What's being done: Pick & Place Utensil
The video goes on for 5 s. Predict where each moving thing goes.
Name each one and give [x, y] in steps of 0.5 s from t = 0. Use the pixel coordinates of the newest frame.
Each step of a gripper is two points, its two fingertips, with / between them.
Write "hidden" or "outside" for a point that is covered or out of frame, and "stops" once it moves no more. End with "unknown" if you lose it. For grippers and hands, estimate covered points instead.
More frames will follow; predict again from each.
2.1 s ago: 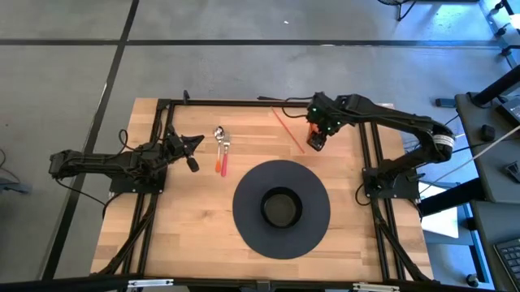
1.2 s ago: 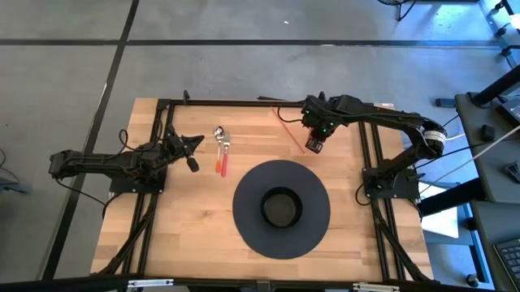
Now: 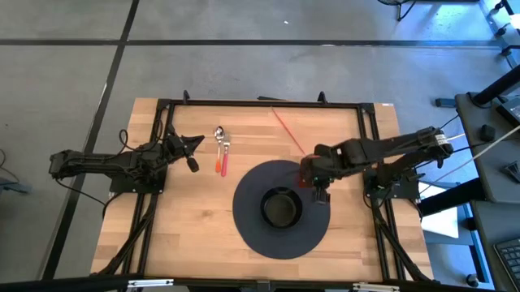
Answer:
red translucent cup: [311, 171] [317, 179] [318, 183] stops
robot's right gripper: [310, 180]/[310, 180] [316, 191]/[316, 190] [316, 195]/[316, 194] [315, 196]/[315, 195] [314, 198]/[314, 195] [313, 201]/[314, 192] [304, 193]/[305, 184] [303, 188]/[304, 178] [294, 169]/[295, 161] [288, 144]/[290, 138] [285, 135]/[288, 130]

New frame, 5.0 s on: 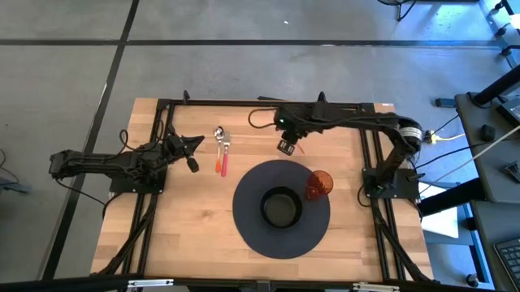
pink straw: [288, 130] [288, 130] [288, 130] [288, 130] [287, 129] [285, 129] [281, 131] [281, 131] [281, 131] [279, 131] [258, 128]
robot's right gripper: [285, 135]/[288, 130] [275, 122]/[278, 119] [275, 121]/[278, 118] [278, 123]/[281, 120] [278, 126]/[282, 124] [275, 126]/[279, 123] [271, 124]/[274, 120] [274, 129]/[277, 126] [275, 131]/[278, 128] [272, 127]/[273, 127] [254, 122]/[254, 122]

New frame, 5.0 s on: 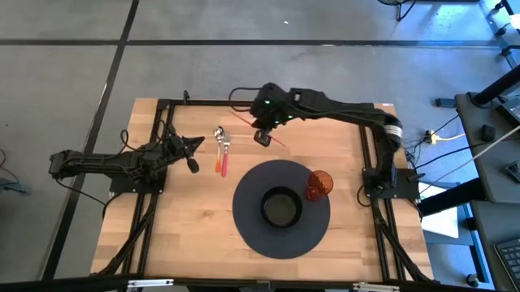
pink straw: [258, 128] [273, 129] [313, 147] [320, 165] [317, 178] [315, 181] [314, 182] [313, 184] stops
robot's right gripper: [254, 122]/[254, 122] [276, 125]/[276, 125] [314, 144]/[314, 144] [322, 164]/[322, 164] [317, 175]/[317, 175] [316, 179]/[316, 179] [316, 180]/[315, 180] [316, 180]/[315, 179] [316, 181]/[315, 180] [316, 184]/[315, 176] [332, 181]/[331, 175]

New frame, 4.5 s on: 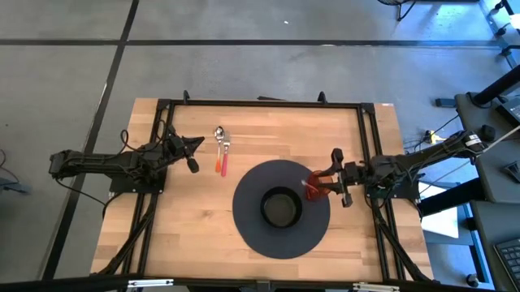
robot's left gripper: [204, 138]/[204, 138] [204, 138]/[204, 138] [204, 138]/[204, 138] [204, 138]/[204, 138] [204, 138]/[204, 138] [204, 138]/[204, 138] [204, 138]/[204, 138] [204, 138]/[204, 138] [204, 138]/[204, 138] [207, 140]/[207, 140] [219, 144]/[219, 144]
robot's right gripper: [316, 184]/[315, 176] [332, 181]/[331, 175] [342, 167]/[342, 167] [335, 164]/[335, 164] stops

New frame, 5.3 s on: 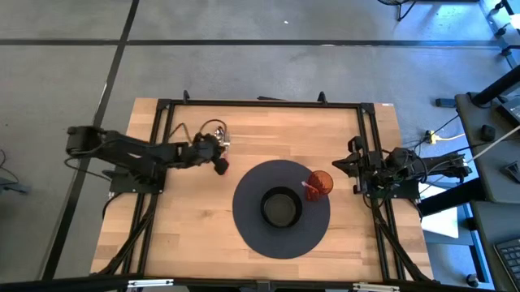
robot's left gripper: [226, 148]/[226, 148] [228, 151]/[233, 157] [222, 152]/[229, 157] [224, 152]/[230, 159] [227, 156]/[229, 159] [229, 156]/[230, 157] [236, 157]/[236, 157] [241, 157]/[242, 159] [236, 153]/[239, 160] [237, 158]/[237, 158] [242, 158]/[242, 158]

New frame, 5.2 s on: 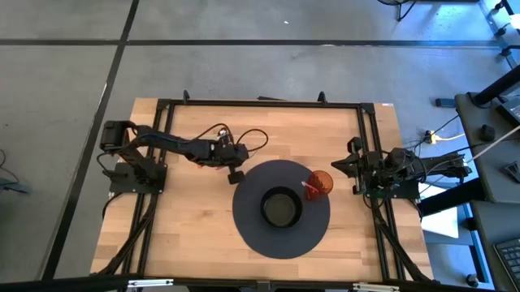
pink-handled fork: [235, 160] [239, 166] [252, 178] [267, 188] [271, 187] [271, 184] [271, 186] [273, 191] [280, 199] stops
robot's left gripper: [243, 158]/[243, 158] [246, 161]/[246, 162] [258, 183]/[258, 183] [273, 195]/[273, 195] [275, 190]/[275, 190] [274, 189]/[274, 189] [274, 188]/[272, 187] [271, 187]/[269, 187] [266, 169]/[266, 170] [243, 155]/[243, 155] [219, 141]/[219, 141]

